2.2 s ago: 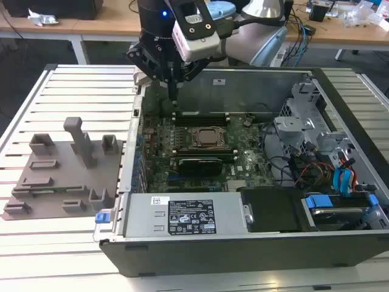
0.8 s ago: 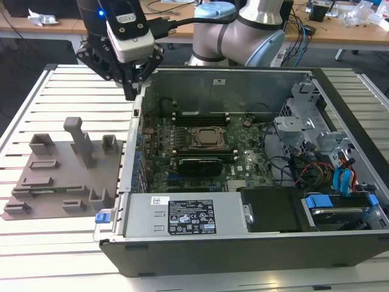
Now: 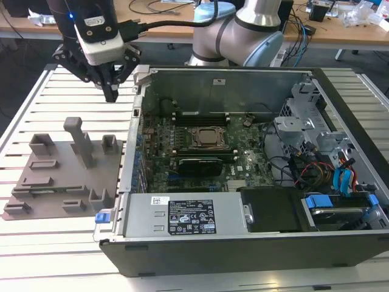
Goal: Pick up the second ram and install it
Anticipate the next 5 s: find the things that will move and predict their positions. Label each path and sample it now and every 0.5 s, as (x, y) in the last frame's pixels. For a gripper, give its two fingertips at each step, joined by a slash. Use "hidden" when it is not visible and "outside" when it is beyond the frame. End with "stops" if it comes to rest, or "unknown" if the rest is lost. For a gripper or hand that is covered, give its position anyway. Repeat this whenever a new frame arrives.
black robot gripper: (109, 102)/(113, 102) (100, 111)/(104, 111) (77, 114)/(81, 114) (55, 117)/(60, 117) (35, 122)/(40, 122) (31, 126)/(35, 126) (26, 129)/(30, 129) (21, 133)/(26, 133) stops

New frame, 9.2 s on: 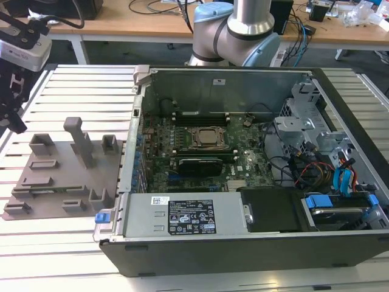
black robot gripper: (19, 133)/(22, 131) (19, 133)/(22, 131) (19, 134)/(22, 131) (19, 134)/(22, 131) (19, 134)/(21, 131) (18, 134)/(20, 131) (17, 135)/(20, 131) (16, 137)/(21, 129) (15, 140)/(22, 128) (17, 143)/(24, 131) (20, 147)/(26, 135)

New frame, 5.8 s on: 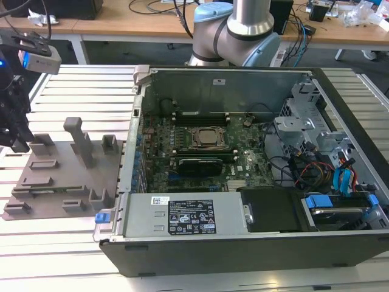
black robot gripper: (23, 152)/(30, 141) (25, 155)/(32, 143) (27, 158)/(34, 146) (29, 161)/(35, 149) (31, 163)/(37, 152) (33, 166)/(39, 154) (35, 168)/(41, 157) (37, 170)/(42, 159) (39, 173)/(44, 162) (43, 179)/(48, 168) (47, 185)/(51, 175)

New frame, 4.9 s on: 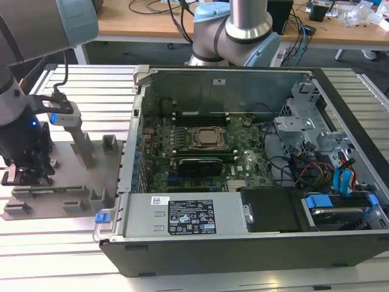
black robot gripper: (47, 184)/(51, 174) (47, 187)/(52, 177) (48, 190)/(52, 180) (49, 193)/(53, 184) (49, 195)/(53, 185) (50, 195)/(53, 185) (50, 195)/(53, 185) (50, 194)/(53, 186) (51, 192)/(52, 188) stops

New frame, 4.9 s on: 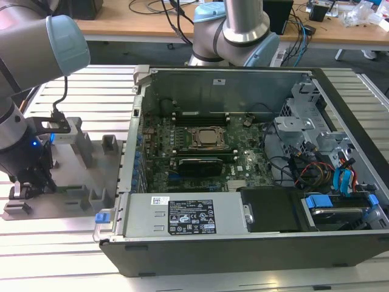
green RAM stick: (49, 191) (45, 184) (42, 179) (40, 176) (38, 174) (35, 170) (30, 163) (25, 156) (18, 147) (12, 138) (5, 130)
black robot gripper: (51, 192)/(52, 189) (46, 184)/(47, 181) (42, 179)/(44, 175) (41, 176)/(42, 172) (39, 173)/(40, 170) (36, 169)/(37, 166) (31, 163)/(32, 159) (25, 155)/(27, 152) (18, 146)/(20, 143) (11, 137)/(13, 134) (4, 128)/(5, 125)

